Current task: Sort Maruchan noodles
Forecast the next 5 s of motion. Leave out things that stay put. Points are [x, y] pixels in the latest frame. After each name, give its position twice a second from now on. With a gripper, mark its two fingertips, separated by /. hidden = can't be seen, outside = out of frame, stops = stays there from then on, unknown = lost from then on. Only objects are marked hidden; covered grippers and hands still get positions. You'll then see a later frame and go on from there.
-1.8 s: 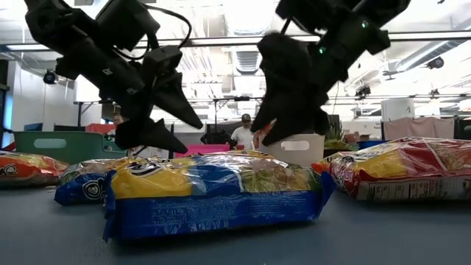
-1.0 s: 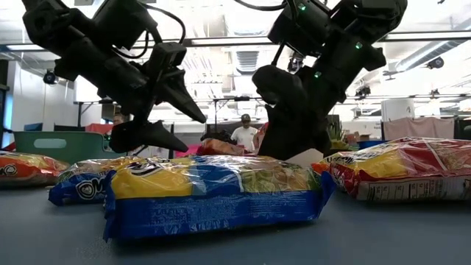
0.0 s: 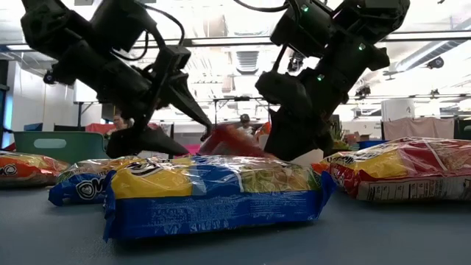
red noodle packet: [238, 149] [247, 144] [248, 144] [248, 144] [248, 144] [248, 142] [248, 141] [248, 140] [242, 123] [175, 80] [149, 94]
robot's left gripper: [190, 154]/[208, 126] [197, 155]/[213, 129] [220, 106]/[214, 101] [229, 112]/[220, 119] [241, 128]/[233, 136] [241, 129]/[234, 135] [247, 133]/[240, 142] [241, 135]/[238, 139] [229, 118]/[226, 119] [170, 65]/[171, 65] [105, 89]/[109, 90]
robot's right gripper: [274, 189]/[277, 190] [273, 188]/[276, 189] [273, 188]/[276, 189] [272, 188]/[275, 189] [272, 188]/[275, 188] [271, 187]/[274, 188] [271, 187]/[274, 188] [267, 168]/[270, 170] [257, 122]/[263, 129] [270, 65]/[274, 72] [270, 59]/[275, 64]

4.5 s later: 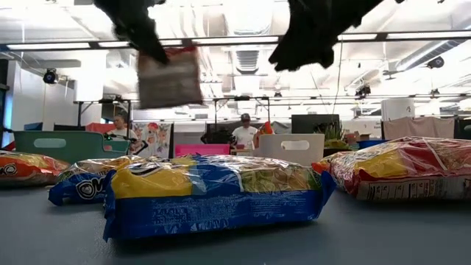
red noodle packet: [170, 77] [147, 96] [124, 114] [102, 132] [97, 144] [97, 144] [101, 149] stops
robot's left gripper: [164, 64]/[166, 64] [104, 90]/[108, 91] [89, 109]/[93, 111] [105, 115]/[107, 118] [102, 122]/[106, 126] [101, 120]/[106, 125] [100, 99]/[106, 103] [111, 108]/[119, 109] [112, 123]/[128, 125] [107, 133]/[120, 139] [108, 137]/[118, 143]

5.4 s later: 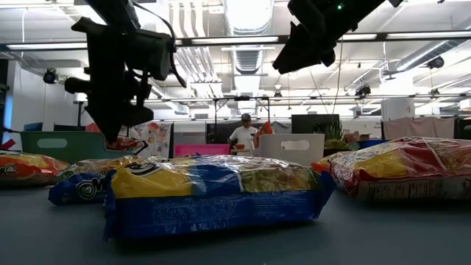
orange noodle packet: [352, 166] [352, 166] [352, 166] [352, 166] [352, 166] [352, 166] [352, 166] [352, 166] [352, 166] [313, 164] [313, 164]
robot's left gripper: [111, 141]/[111, 141] [106, 126]/[106, 126] [116, 123]/[119, 124] [108, 137]/[119, 144] [108, 146]/[112, 149] [109, 126]/[109, 126] [162, 80]/[162, 80] [182, 56]/[182, 56] [184, 49]/[184, 49] [191, 65]/[191, 65] [251, 97]/[251, 97]
robot's right gripper: [274, 68]/[279, 72] [275, 69]/[279, 73] [275, 69]/[279, 73] [275, 69]/[280, 73] [275, 69]/[280, 73] [275, 69]/[280, 73] [277, 69]/[282, 77] [346, 121]/[353, 126] [374, 159]/[374, 159] [320, 116]/[320, 116] [336, 147]/[337, 148]

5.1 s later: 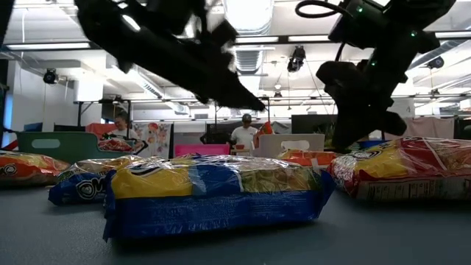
robot's left gripper: [264, 109]/[264, 109] [268, 152]/[268, 152] [277, 151]/[277, 151] [266, 175]/[266, 175] [269, 145]/[269, 145] [260, 184]/[260, 184] [253, 167]/[253, 167] [267, 174]/[267, 174] [272, 186]/[272, 186] [268, 191]/[268, 191] [268, 186]/[268, 186]
robot's right gripper: [335, 146]/[338, 148] [320, 138]/[337, 153] [315, 142]/[336, 160] [314, 143]/[334, 163] [314, 143]/[334, 163] [313, 142]/[332, 162] [313, 148]/[332, 169] [309, 147]/[327, 169] [309, 146]/[327, 170] [303, 156]/[318, 175] [305, 151]/[313, 163]

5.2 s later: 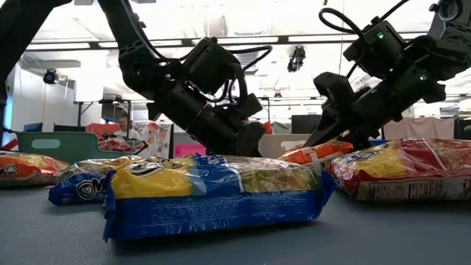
orange noodle packet: [316, 159] [310, 157] [302, 155] [294, 130] [292, 104] [295, 104] [287, 133] [279, 142] stops
robot's left gripper: [269, 182]/[269, 182] [263, 176]/[263, 176] [263, 173]/[263, 173] [238, 149]/[238, 149] [218, 97]/[218, 97] [199, 87]/[199, 87] [195, 95]/[195, 95] [197, 92]/[197, 92] [198, 92]/[198, 92] [195, 90]/[195, 90] [193, 93]/[193, 93]
robot's right gripper: [305, 151]/[312, 161] [302, 147]/[308, 157] [303, 149]/[305, 153] [300, 131]/[301, 133] [291, 79]/[291, 79] [300, 89]/[300, 89] [290, 115]/[291, 115] [270, 131]/[276, 129] [275, 126]/[282, 123] [271, 103]/[271, 103] [285, 128]/[285, 128]

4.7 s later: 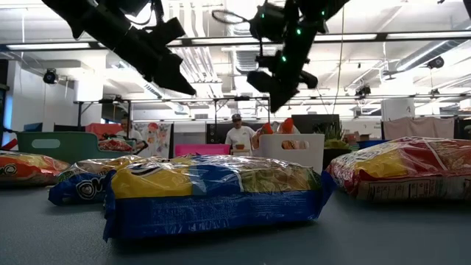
blue and yellow noodle packet: [131, 180] [131, 180] [131, 180] [131, 180] [131, 180] [131, 180] [132, 178] [133, 168] [130, 165] [128, 164] [140, 139]
robot's left gripper: [193, 92]/[193, 92] [194, 93]/[194, 93] [189, 95]/[189, 95] [114, 77]/[114, 77] [69, 123]/[69, 123] [70, 159]/[70, 159] [69, 165]/[69, 165] [72, 190]/[72, 190] [72, 191]/[72, 191] [73, 190]/[73, 190] [81, 175]/[81, 175]
robot's right gripper: [274, 114]/[274, 114] [284, 119]/[284, 119] [292, 96]/[292, 96] [262, 83]/[262, 83] [223, 89]/[232, 109] [185, 126]/[209, 153] [178, 146]/[202, 170] [170, 136]/[194, 163] [152, 130]/[176, 159] [155, 139]/[168, 154] [159, 124]/[168, 137]

